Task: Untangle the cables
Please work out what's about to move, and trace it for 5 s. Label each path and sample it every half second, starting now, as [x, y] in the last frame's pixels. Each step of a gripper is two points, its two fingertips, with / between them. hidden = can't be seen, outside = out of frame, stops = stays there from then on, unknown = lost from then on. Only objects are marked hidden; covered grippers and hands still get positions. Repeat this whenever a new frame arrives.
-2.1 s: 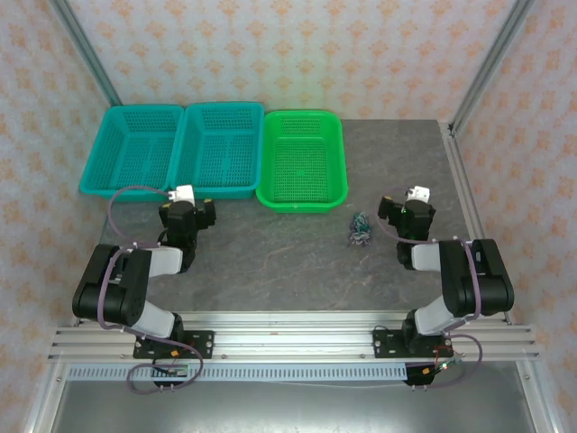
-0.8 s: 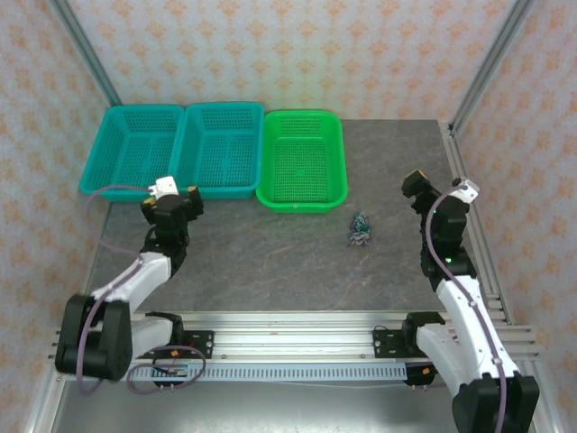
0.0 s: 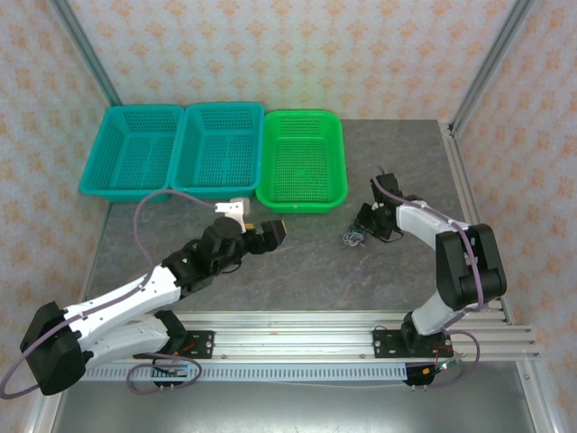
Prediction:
dark purple cable: [355, 236] [323, 253] [288, 265] [288, 262] [288, 261] [287, 261] [287, 260] [287, 259] [288, 256] [278, 259] [272, 260]
dark purple cable: [355, 235] [323, 252] [288, 264] [288, 260] [288, 260] [288, 259] [288, 259] [291, 258] [301, 257] [292, 261] [286, 262]
dark purple cable: [356, 233] [324, 249] [289, 260] [289, 256] [289, 256] [289, 256] [289, 255] [293, 254] [307, 252] hidden hidden
white cable: [353, 237] [321, 254] [288, 266] [288, 264] [288, 265] [288, 264] [287, 262] [290, 259] [301, 252] hidden [285, 263]
green cable: [357, 231] [325, 247] [290, 257] [290, 252] [290, 252] [290, 252] [291, 251] [296, 250] [311, 248] hidden hidden
robot's left gripper: [253, 225]/[281, 223] [245, 223]/[275, 220] [239, 233]/[263, 227] [270, 262]/[279, 261] [272, 264]/[280, 262] [270, 272]/[277, 268] [279, 268]/[279, 268] [264, 257]/[264, 257] [246, 260]/[246, 260] [236, 267]/[248, 261] [231, 275]/[245, 265]
robot's right gripper: [359, 225]/[366, 229] [319, 238]/[319, 238] [294, 240]/[310, 244] [304, 240]/[321, 243] [295, 257]/[312, 259] [288, 258]/[306, 259] [285, 256]/[303, 258] [314, 245]/[314, 245] [324, 244]/[338, 248] [278, 252]/[298, 245] [279, 250]/[283, 249]

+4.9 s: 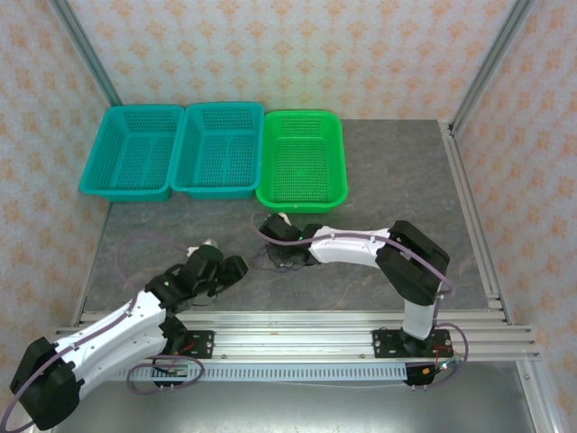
dark purple cable: [271, 261] [274, 258] [273, 252] [270, 249] [264, 249] [251, 241] [221, 230] [216, 227] [225, 187] [230, 96] [295, 93]
dark purple cable: [286, 262] [286, 262] [303, 258] [334, 257] [354, 260] [327, 260] [378, 267] [386, 270] stops
white cable: [285, 263] [285, 263] hidden hidden [358, 260] hidden hidden hidden hidden hidden hidden
robot's left gripper: [231, 275]/[244, 266] [246, 262]/[256, 256] [252, 255]/[252, 255] [213, 244]/[213, 244] [213, 249]/[213, 249] [204, 231]/[204, 231] [172, 221]/[172, 221] [172, 233]/[172, 233] [197, 196]/[197, 196] [204, 80]/[204, 80] [269, 49]/[269, 49]
robot's right gripper: [277, 251]/[284, 249] [280, 253]/[281, 252] [285, 253]/[286, 253] [365, 247]/[365, 247] [330, 237]/[351, 240] [303, 254]/[324, 247] [358, 247]/[375, 252] [360, 242]/[373, 248] [315, 222]/[332, 224] [319, 217]/[336, 219] [337, 211]/[355, 216]

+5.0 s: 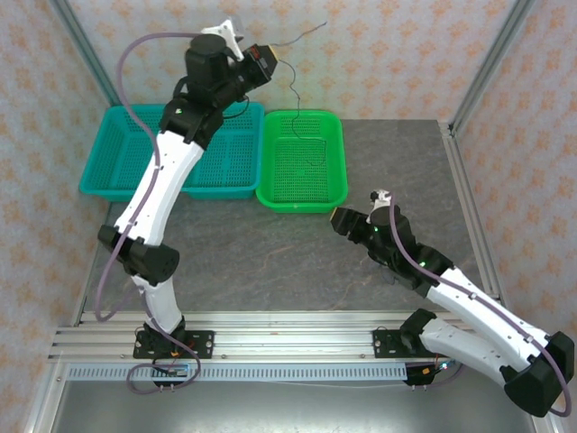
dark purple cable: [300, 93] [298, 161] [298, 179] stops
dark purple cable: [387, 270] [387, 270] [386, 268] [376, 263] [354, 267] [346, 265] [340, 261] [323, 258] [298, 258] [280, 261] [254, 252]
dark purple cable: hidden hidden [401, 268] [386, 264] [361, 265] [352, 262] [356, 259] [380, 261] [393, 264] [390, 258] [380, 250]
white cable: hidden hidden [396, 266] [379, 263] [355, 266] [346, 263] [350, 259] [373, 260] [385, 263] [383, 259] [374, 255]
green cable: hidden hidden [404, 271] [389, 264] [364, 264] [354, 260] [358, 258] [382, 261] [395, 264] [391, 257] [381, 249]
robot's left gripper: [271, 52]/[271, 52] [284, 129]/[292, 127] [263, 118]/[282, 112] [248, 171]/[268, 169] [295, 243]/[309, 243] [321, 261]/[332, 259] [329, 261]/[329, 261] [273, 242]/[273, 242] [242, 247]/[242, 247] [206, 240]/[206, 240] [210, 227]/[210, 227]
robot's right gripper: [337, 211]/[356, 216] [363, 215]/[381, 225] [411, 229]/[425, 251] [392, 252]/[393, 255] [362, 254]/[362, 254] [351, 250]/[351, 250] [354, 250]/[354, 250] [396, 254]/[396, 254] [403, 254]/[403, 254] [404, 252]/[405, 253] [377, 238]/[378, 239]

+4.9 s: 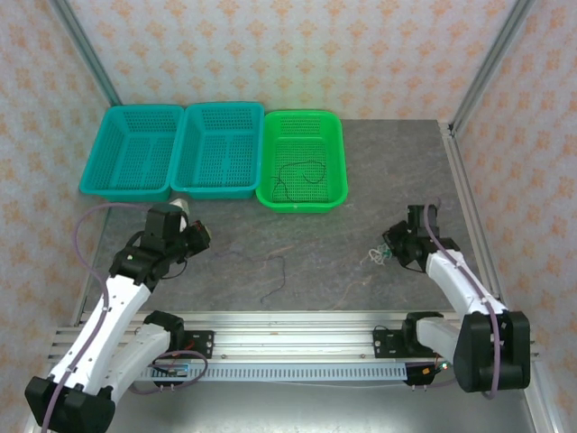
dark purple cable: [255, 268] [252, 191] [293, 99] [300, 157] [303, 180] stops
dark purple cable: [385, 251] [359, 249] [358, 246] [359, 246] [348, 249] [328, 253] [308, 257] [300, 259] stops
white cable: [379, 254] [355, 256] [354, 253] [356, 253] [343, 256] [322, 260] [301, 264] [293, 265] [293, 265] [297, 267] [299, 268]
green cable: [386, 249] [360, 248] [359, 244] [360, 245] [349, 248] [329, 254] [310, 259] [302, 261] stops
robot's left gripper: [205, 234]/[205, 234] [233, 163]/[233, 163] [262, 62]/[262, 62] [288, 110]/[294, 110] [265, 116]/[286, 113] [247, 186]/[267, 185] [286, 241]/[301, 243] [289, 239]/[301, 242] [293, 244]/[297, 245] [294, 249]/[294, 249] [296, 250]/[296, 250]
robot's right gripper: [388, 239]/[389, 240] [359, 239]/[360, 240] [358, 234]/[359, 235] [360, 234]/[361, 236] [339, 245]/[340, 246] [302, 254]/[311, 255] [327, 238]/[339, 240] [328, 241]/[341, 244] [325, 244]/[339, 247] [313, 250]/[326, 253] [315, 251]/[316, 251]

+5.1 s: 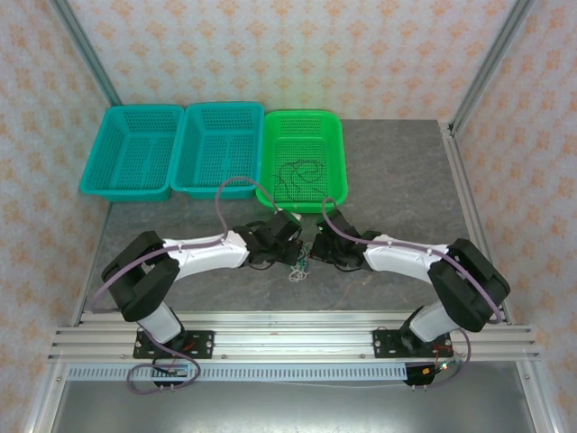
dark purple cable: [300, 260] [303, 253] [291, 258] [288, 258] [289, 254] [280, 250] [262, 250] [262, 252] [265, 256] [271, 261] [270, 254]
white cable: [299, 268] [321, 257] [316, 262] [313, 262] [320, 259] [307, 256] [276, 260] [281, 263] [317, 262] [341, 265] [334, 261]
green cable: [304, 261] [324, 254] [318, 253] hidden hidden [312, 257] [285, 268] [292, 268] [326, 262] [350, 260] [344, 256]
robot's left gripper: [295, 250]/[295, 250] [259, 242]/[259, 242] [258, 246]/[259, 246] [260, 247]/[260, 247] [242, 247]/[242, 247] [220, 246]/[220, 246] [227, 251]/[227, 251] [226, 248]/[226, 248] [191, 245]/[191, 245] [196, 252]/[199, 251] [239, 247]/[255, 250]
robot's right gripper: [317, 250]/[317, 250] [377, 247]/[377, 247] [363, 239]/[374, 245] [296, 252]/[318, 247] [316, 245]/[318, 245] [390, 246]/[393, 247] [328, 242]/[338, 244] [262, 254]/[287, 248] [316, 245]/[329, 245] [344, 246]/[345, 246] [328, 237]/[329, 237]

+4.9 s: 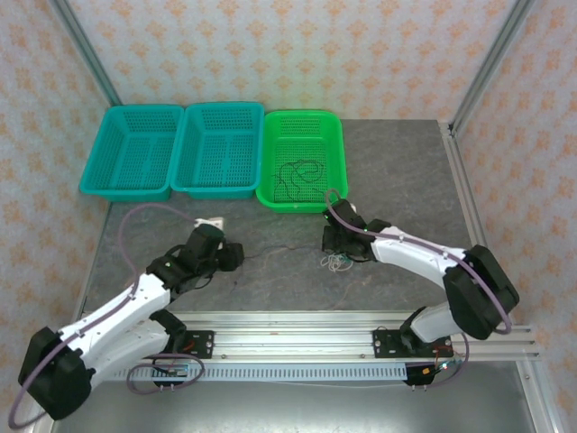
dark purple cable: [273, 254] [260, 251] [252, 253] [242, 254] [231, 255] [227, 255] [225, 255] [223, 254] [222, 254] [221, 253] [215, 253]
white cable: [335, 262] [331, 261] [336, 258] [331, 250] [325, 242] [326, 244] [329, 248] [334, 253] [350, 258] [365, 262] [389, 268]
green cable: [345, 257] [341, 253] [343, 254] [341, 251] [338, 248] [331, 247] [323, 246] [322, 248] [345, 263] [369, 278] [390, 280]
robot's left gripper: [224, 250]/[239, 249] [282, 245]/[298, 266] [300, 237]/[300, 237] [254, 221]/[255, 221] [254, 206]/[255, 206] [218, 195]/[218, 195] [208, 197]/[208, 197] [243, 203]/[243, 203] [244, 200]/[244, 200] [204, 200]/[204, 200] [211, 187]/[211, 187]
robot's right gripper: [332, 239]/[332, 240] [318, 237]/[319, 237] [332, 235]/[333, 235] [381, 245]/[381, 245] [376, 246]/[376, 246] [394, 251]/[394, 252] [414, 258]/[414, 259] [352, 228]/[371, 235] [306, 250]/[328, 245] [354, 244]/[355, 244] [385, 244]/[386, 244]

